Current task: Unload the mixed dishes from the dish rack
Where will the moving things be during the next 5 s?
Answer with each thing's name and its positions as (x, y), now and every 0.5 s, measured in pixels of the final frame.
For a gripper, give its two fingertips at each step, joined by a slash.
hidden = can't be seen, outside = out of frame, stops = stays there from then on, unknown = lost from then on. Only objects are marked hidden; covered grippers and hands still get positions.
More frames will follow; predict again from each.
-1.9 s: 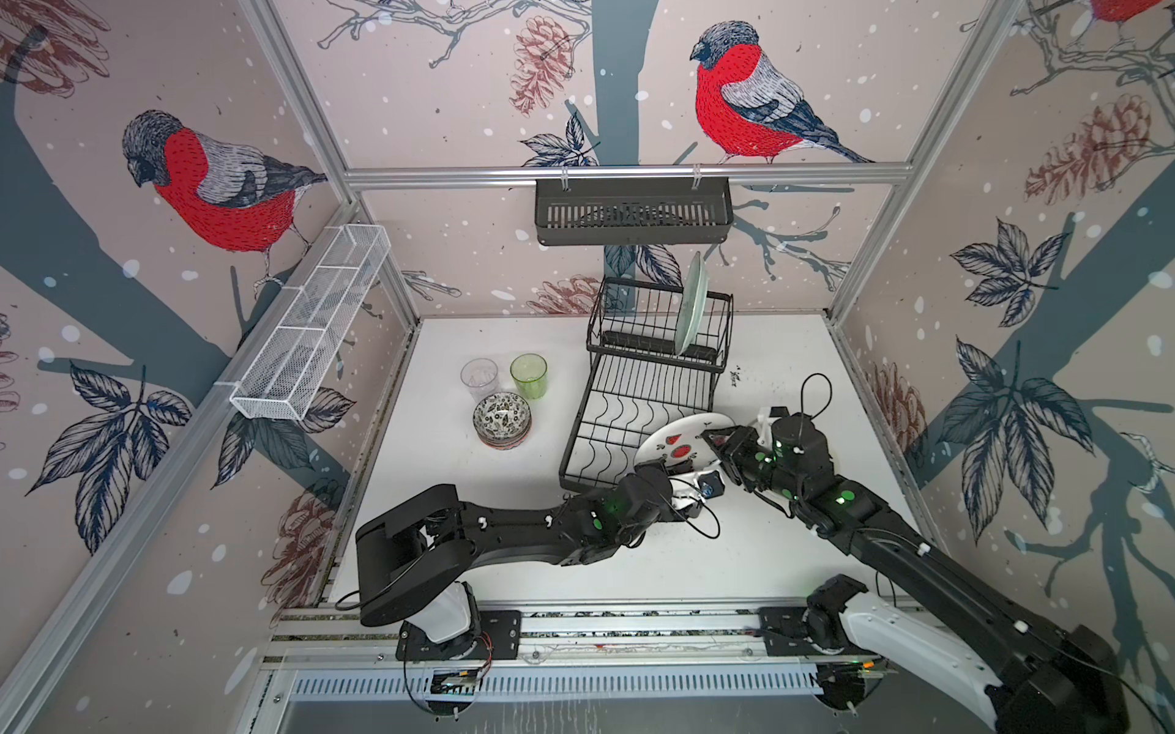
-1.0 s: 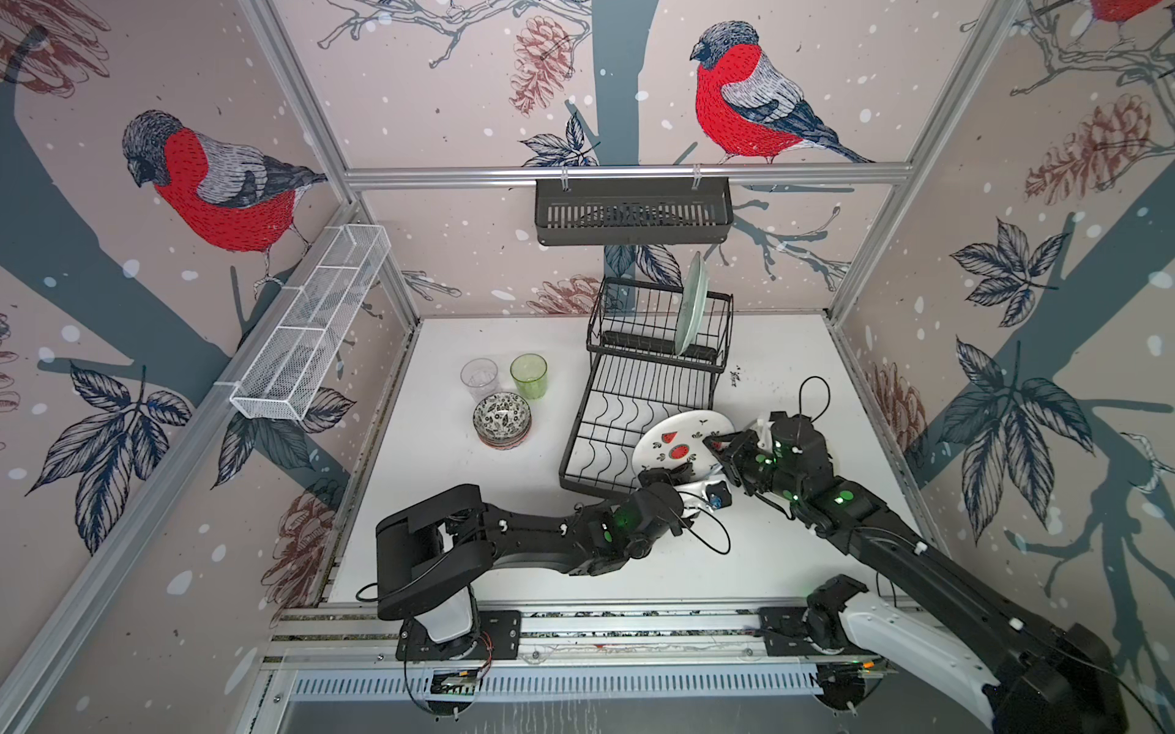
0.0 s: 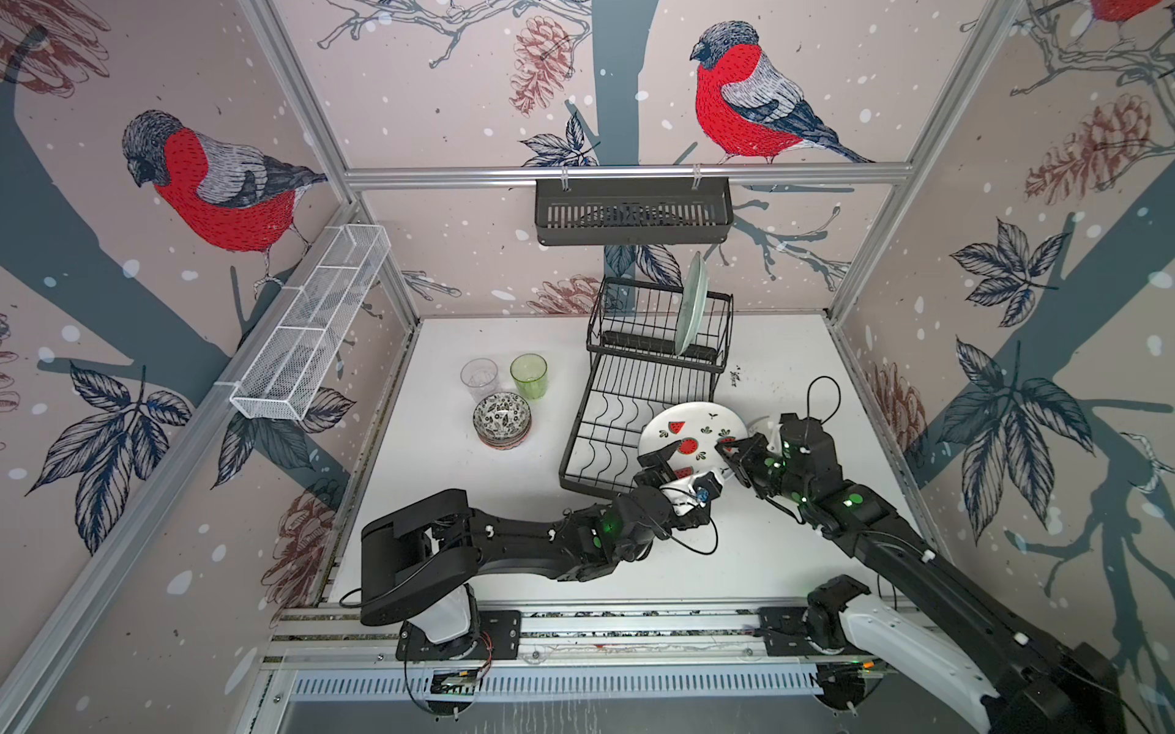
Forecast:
white plate with watermelon pattern: (694, 442) (703, 445) (720, 450) (750, 448) (778, 449) (793, 455) (798, 463) (794, 462) (792, 458) (787, 461) (780, 459)
left gripper: (679, 440)/(716, 475) (675, 438)/(712, 477) (655, 435)/(705, 475) (633, 425)/(680, 465) (620, 423)/(666, 462) (614, 424)/(662, 461) (610, 424)/(658, 459) stops
right gripper: (716, 446)/(720, 451) (723, 449)/(727, 454) (740, 453)/(744, 459) (771, 453)/(774, 459) (799, 456)/(801, 461) (813, 463)/(815, 468) (817, 470)/(818, 476) (813, 466)/(815, 472) (810, 462)/(812, 467) (810, 470)/(811, 476) (809, 475)/(810, 480)

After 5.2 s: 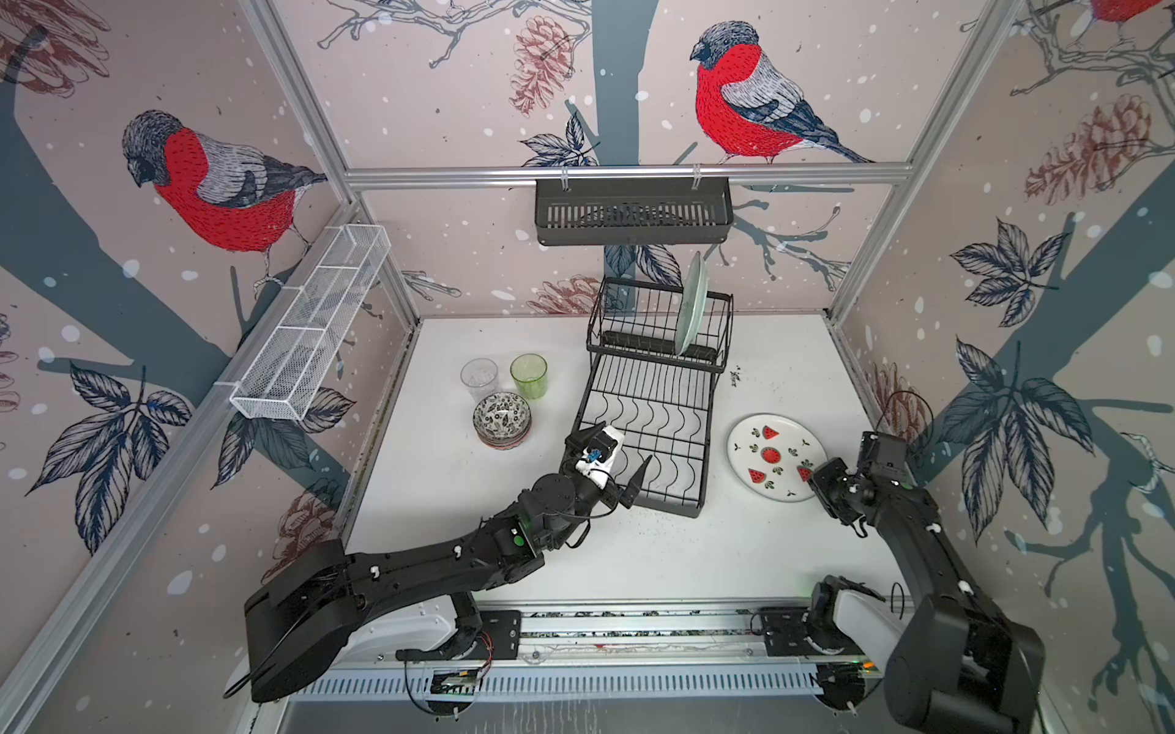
left gripper: (604, 422)/(652, 455) (602, 422)/(650, 455) (600, 422)/(649, 454) (599, 422)/(648, 453) (600, 419)/(651, 451) (606, 418)/(662, 453) (613, 415)/(675, 451) (612, 415)/(672, 452) (607, 417)/(665, 453) stops
right gripper: (808, 475)/(810, 481) (804, 466)/(810, 479) (794, 457)/(809, 478) (784, 448)/(808, 477) (781, 436)/(806, 464) (760, 426)/(778, 448) (719, 406)/(728, 428) (718, 385)/(722, 408) (716, 375)/(719, 398) (712, 363)/(713, 385) (706, 348)/(706, 368)

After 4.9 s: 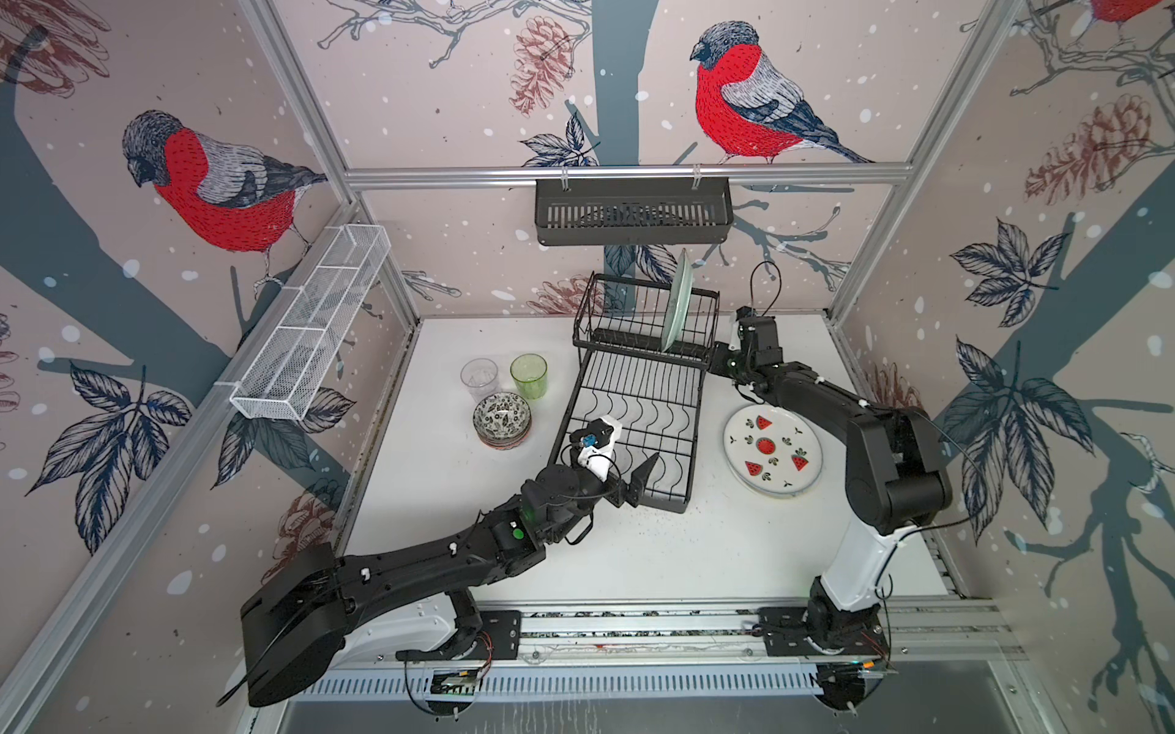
left gripper: (602, 420)/(659, 451) (600, 420)/(659, 451) (599, 419)/(658, 450) (600, 402)/(663, 429) (624, 371)/(688, 391) (644, 333)/(702, 351) (651, 308)/(702, 320) (650, 297)/(695, 305) (651, 293)/(691, 300) (653, 292)/(689, 298) (658, 292)/(681, 297)
right gripper: (707, 349)/(707, 369) (701, 345)/(701, 365) (695, 336)/(695, 357) (707, 347)/(711, 369) (731, 360)/(736, 389) (748, 375)/(756, 416) (749, 389)/(758, 431) (747, 398)/(758, 438) stops

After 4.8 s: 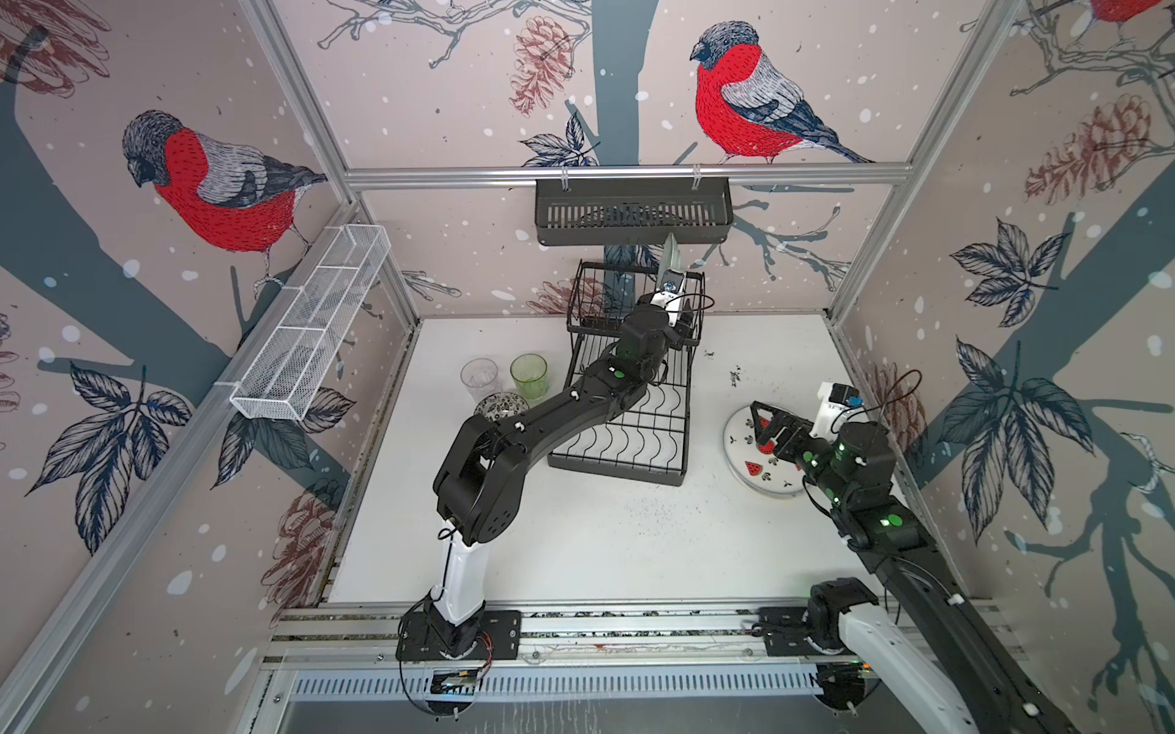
mint green plate with flower: (665, 283) (665, 283) (665, 283) (665, 283) (663, 281) (657, 275) (654, 260) (653, 253) (658, 265) (654, 308) (636, 367)
left gripper: (655, 292)/(685, 297) (661, 292)/(676, 295) (663, 290)/(670, 292) (663, 288)/(670, 290) (661, 287)/(668, 289) (654, 284)/(661, 286) (649, 274)/(656, 276) (646, 270)/(654, 272) (650, 284)/(657, 285) (644, 327)/(652, 329) (626, 385)/(633, 389)

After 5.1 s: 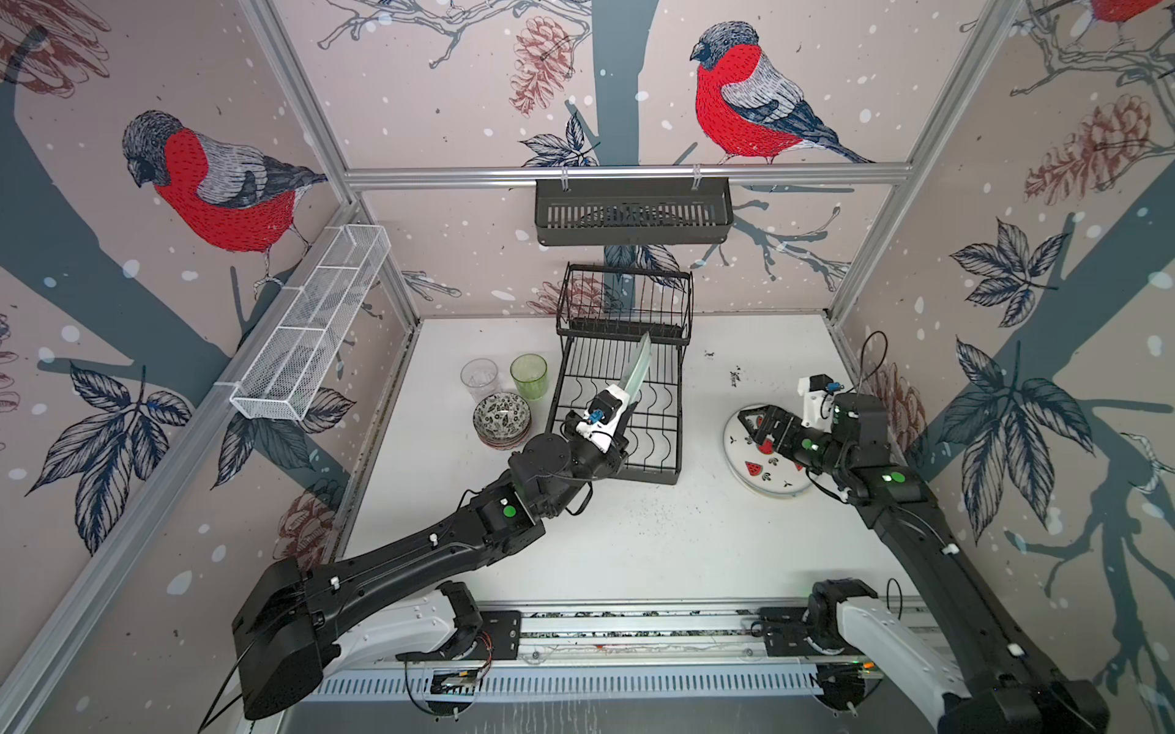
mint green plate with flower: (633, 376) (654, 393) (666, 398) (690, 401) (716, 404) (734, 409) (734, 411) (730, 409) (726, 406) (730, 402) (748, 399)
left gripper: (622, 395)/(630, 398) (642, 409)/(647, 413) (657, 413)/(662, 419) (679, 417)/(684, 423) (707, 422)/(711, 429) (727, 426)/(729, 433) (729, 428)/(731, 435) (728, 428)/(731, 437) (727, 429)/(731, 440) (714, 400)/(735, 447) (693, 378)/(725, 436)
right gripper: (738, 415)/(756, 440) (735, 386)/(761, 416) (751, 375)/(775, 406) (753, 380)/(777, 415) (751, 384)/(773, 418) (747, 387)/(767, 417) (744, 389)/(762, 415) (744, 396)/(756, 412) (745, 402)/(750, 410) (752, 402)/(755, 408) (770, 402)/(773, 407)

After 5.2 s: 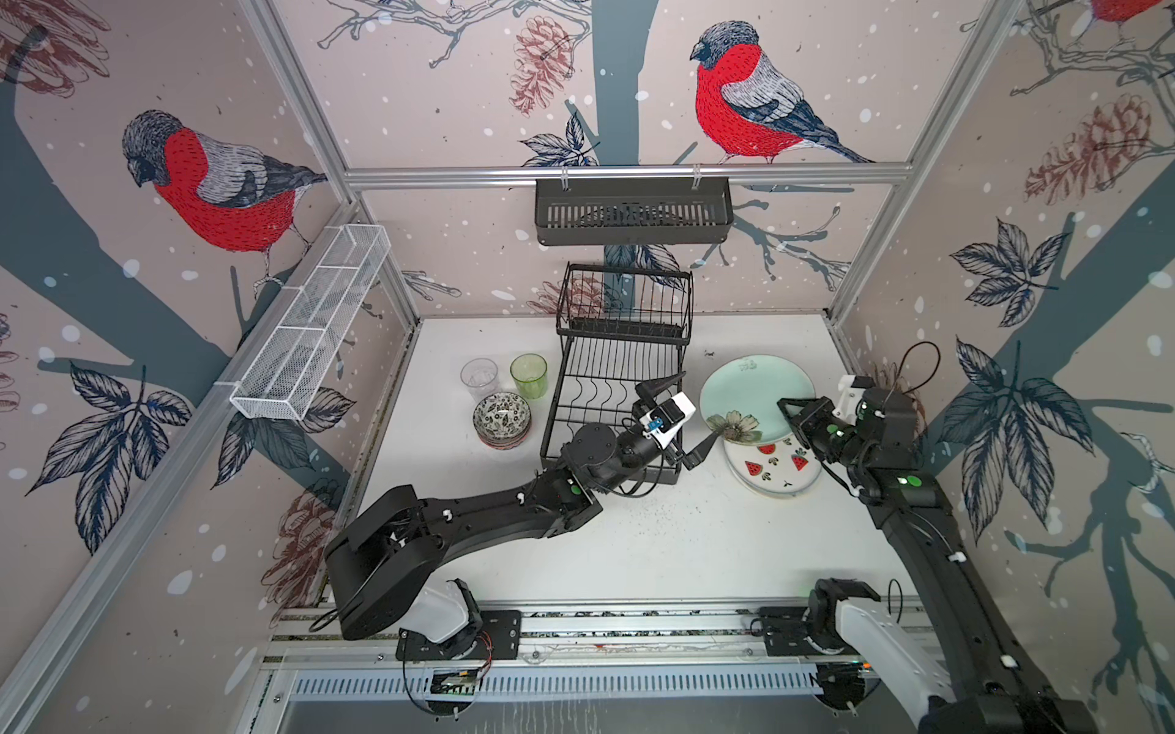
mint green plate with flower: (756, 398) (781, 419) (798, 439) (788, 452) (783, 459) (780, 464) (777, 461) stops
left gripper: (685, 371)/(720, 431) (642, 365)/(688, 407) (606, 360)/(661, 388) (591, 366)/(649, 389) (585, 369)/(644, 389) (584, 369)/(643, 389) (584, 369)/(643, 389) (585, 369)/(643, 388) (568, 360)/(625, 373) (510, 364)/(567, 366) (459, 399)/(516, 396)
right gripper: (778, 402)/(780, 407) (801, 423)/(803, 429) (816, 445)/(818, 450) (808, 456)/(810, 462) (803, 459)/(806, 466) (797, 456)/(806, 469) (788, 449)/(810, 474) (786, 445)/(809, 469) (782, 426)/(792, 451) (778, 404)/(770, 443) (799, 407)/(786, 455)

